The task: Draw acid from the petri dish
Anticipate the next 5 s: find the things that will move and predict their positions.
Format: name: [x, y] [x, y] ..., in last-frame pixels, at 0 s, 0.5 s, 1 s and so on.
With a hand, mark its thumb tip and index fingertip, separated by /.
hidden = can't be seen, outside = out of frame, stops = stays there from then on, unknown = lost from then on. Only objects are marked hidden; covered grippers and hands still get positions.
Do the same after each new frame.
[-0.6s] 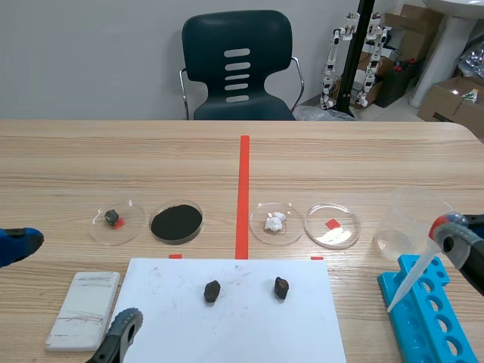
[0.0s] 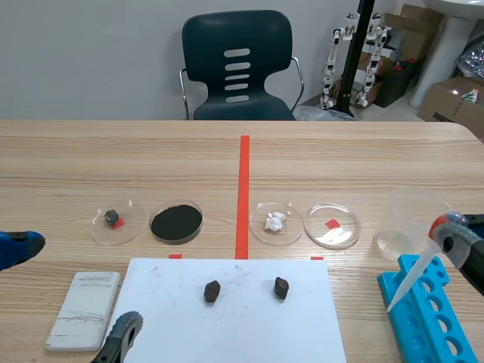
clear plastic dropper with red tape: [424, 259] [433, 228] [441, 197] [456, 136] [400, 136] [370, 166] [352, 186] [344, 197] stops
left robot hand: [134, 317]/[42, 241] [132, 312]/[45, 241] [130, 308]/[48, 241] stops
right robot hand: [442, 233]/[451, 222] [450, 201]/[459, 190] [457, 168]/[467, 158] [479, 107]/[481, 99] [414, 108]/[422, 101] [382, 138]/[388, 133] [364, 158]/[370, 153] [357, 168]/[362, 164] [353, 170]/[359, 166] [350, 172]/[359, 166] [350, 172]/[360, 166]

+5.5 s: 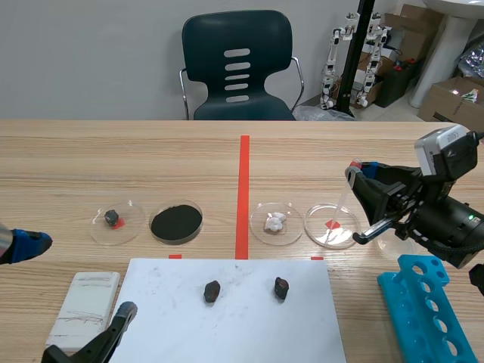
clear plastic dropper with red tape: [343, 198] [343, 198] [343, 198] [343, 198] [344, 195] [360, 176] [403, 158] [414, 200] [414, 222] stops
right robot hand: [350, 172]/[360, 166] [350, 172]/[360, 166] [350, 172]/[360, 166] [350, 172]/[360, 166] [351, 169]/[361, 163] [366, 152]/[377, 144] [414, 137]/[431, 126] [427, 178]/[446, 163] [427, 202]/[447, 186] stops

